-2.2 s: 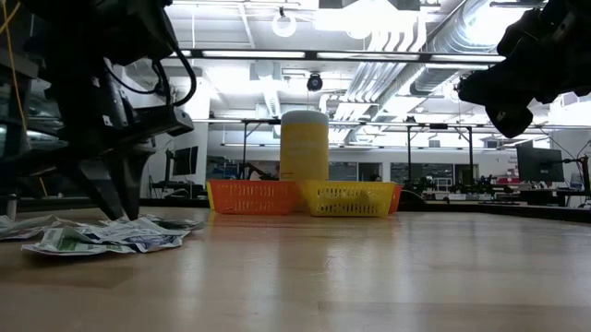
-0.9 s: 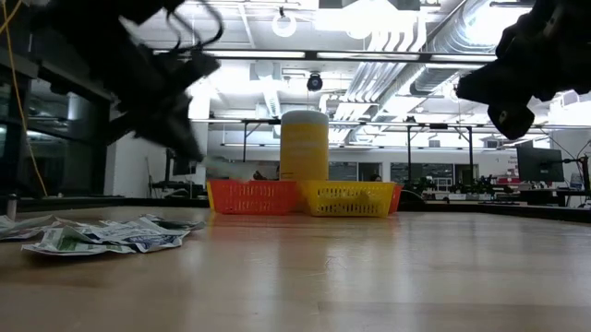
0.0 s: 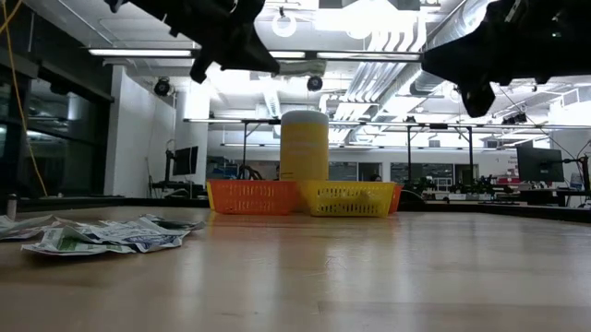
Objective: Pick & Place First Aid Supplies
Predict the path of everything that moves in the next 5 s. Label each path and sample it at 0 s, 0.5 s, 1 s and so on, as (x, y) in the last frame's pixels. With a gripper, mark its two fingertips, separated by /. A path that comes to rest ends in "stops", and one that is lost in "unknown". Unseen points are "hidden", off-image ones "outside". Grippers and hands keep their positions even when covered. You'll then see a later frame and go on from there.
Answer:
small white gauze packet: (300, 67) (301, 66) (301, 66) (302, 66) (301, 70) (315, 84) (349, 114) (373, 142) (359, 164) (358, 173) (367, 178)
robot's left gripper: (278, 67)/(278, 67) (279, 65)/(279, 65) (279, 65)/(279, 65) (280, 65)/(280, 65) (280, 65)/(280, 65) (262, 76)/(273, 69) (231, 89)/(243, 81) (230, 89)/(243, 81) (232, 91)/(244, 82) (231, 95)/(243, 84) (225, 102)/(238, 91)
robot's right gripper: (423, 56)/(421, 64) (367, 42)/(365, 58) (309, 57)/(312, 75) (302, 66)/(305, 79) (303, 70)/(303, 70) (319, 86)/(319, 86) (371, 121)/(371, 121) (379, 144)/(379, 144) (362, 161)/(362, 161) (360, 174)/(360, 174) (361, 175)/(367, 182)

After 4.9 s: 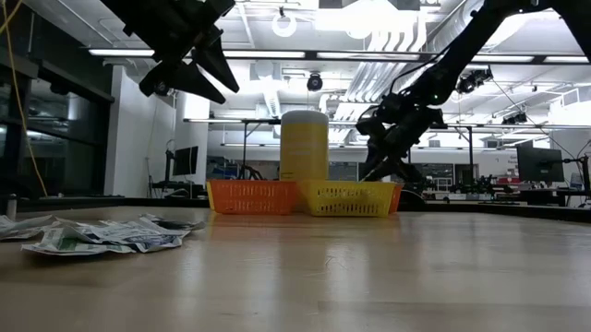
long white gauze packet: (22, 226) (22, 226) (22, 226) (22, 226) (22, 226) (22, 226) (20, 228) (41, 199) (62, 171) (109, 124) (193, 73)
robot's left gripper: (226, 101)/(239, 90) (213, 112)/(226, 103) (177, 136)/(192, 128) (80, 151)/(95, 144) (15, 198)/(36, 189) outside outside outside (10, 200)/(10, 200) (138, 113)/(138, 113) (208, 57)/(208, 57)
robot's right gripper: (361, 176)/(365, 180) (375, 167)/(385, 177) (392, 147)/(402, 158) (395, 120)/(402, 132) (392, 91)/(396, 106) (391, 84)/(395, 99) (391, 83)/(395, 99) (391, 83)/(395, 99) (393, 84)/(397, 100) (392, 82)/(396, 98) (359, 52)/(360, 70)

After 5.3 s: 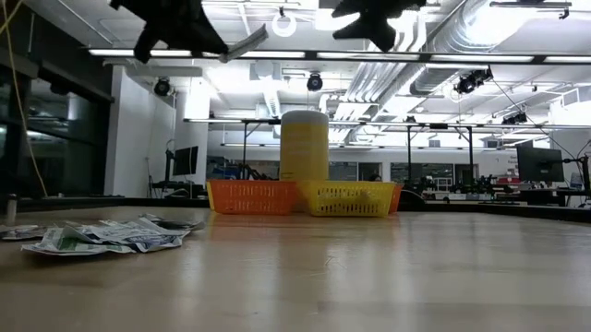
long white gauze packet: (244, 43) (249, 37) (255, 32) (257, 35) (264, 45) (323, 91) (369, 128) (370, 154) (362, 172) hidden hidden
robot's left gripper: (227, 50)/(227, 50) (238, 32)/(238, 32) (240, 33)/(240, 33) (242, 32)/(242, 32) (238, 35)/(242, 31) (202, 39)/(208, 32) (186, 69)/(193, 61) (192, 82)/(201, 73) (199, 100)/(209, 91) (197, 102)/(208, 93) (179, 120)/(189, 111)
robot's right gripper: (332, 18)/(334, 37) (284, 4)/(292, 22) (262, 9)/(272, 29) (267, 22)/(268, 25) (271, 32)/(271, 32) (327, 75)/(327, 75) (380, 121)/(380, 121) (372, 148)/(372, 148) (364, 169)/(364, 169) (365, 166)/(372, 174) (379, 151)/(386, 160)

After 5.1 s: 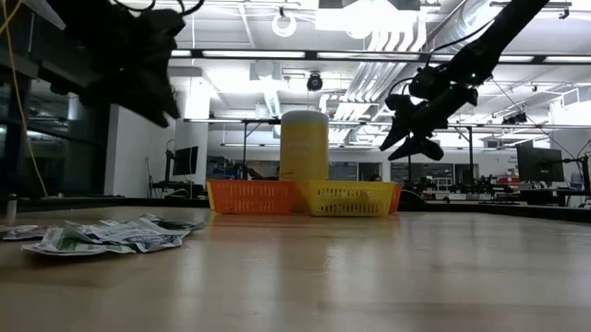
small flat sachet: (15, 230) (15, 230) (15, 230) (15, 230) (15, 230) (13, 230) (10, 228) (6, 222) (47, 202) (157, 161) (231, 143)
robot's left gripper: (170, 126)/(179, 118) (93, 140)/(99, 129) (50, 139)/(46, 127) outside outside outside outside outside outside (150, 141)/(150, 141) (218, 150)/(218, 150)
robot's right gripper: (380, 149)/(387, 158) (381, 147)/(388, 156) (390, 150)/(396, 160) (397, 115)/(400, 125) (401, 83)/(403, 95) stops

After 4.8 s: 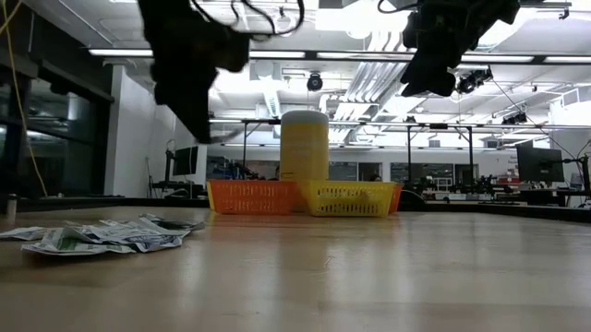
small flat sachet: (223, 137) (240, 151) (245, 163) hidden hidden hidden hidden hidden hidden hidden hidden
robot's left gripper: (207, 143)/(207, 143) (230, 153)/(230, 153) (238, 162)/(238, 162) (235, 169)/(241, 167) (225, 148)/(231, 145) (179, 120)/(183, 116) (134, 125)/(137, 120) (114, 113)/(117, 106) (122, 113)/(126, 106) (141, 128)/(146, 124) (152, 129)/(158, 124)
robot's right gripper: (401, 82)/(401, 94) (399, 83)/(401, 95) (399, 87)/(403, 98) (398, 88)/(403, 100) (398, 88)/(404, 100) (398, 88)/(404, 100) (397, 85)/(404, 98) (397, 78)/(404, 93) (397, 75)/(403, 91) (397, 84)/(403, 97) (391, 90)/(397, 98)

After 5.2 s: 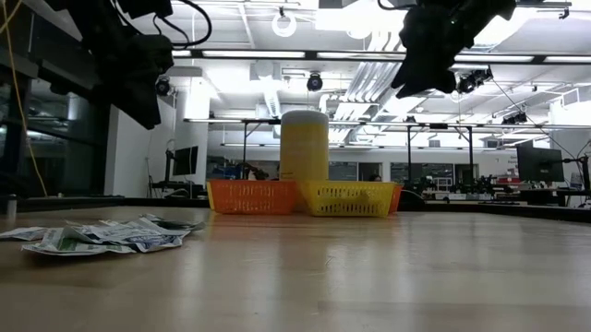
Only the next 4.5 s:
robot's left gripper: (153, 128)/(159, 124) (153, 128)/(160, 124) (150, 126)/(155, 120) (139, 125)/(140, 117) (102, 149)/(98, 140) (77, 174)/(71, 168) (58, 219)/(50, 217) (60, 236)/(49, 235) (49, 255)/(37, 258) (40, 258)/(40, 259)

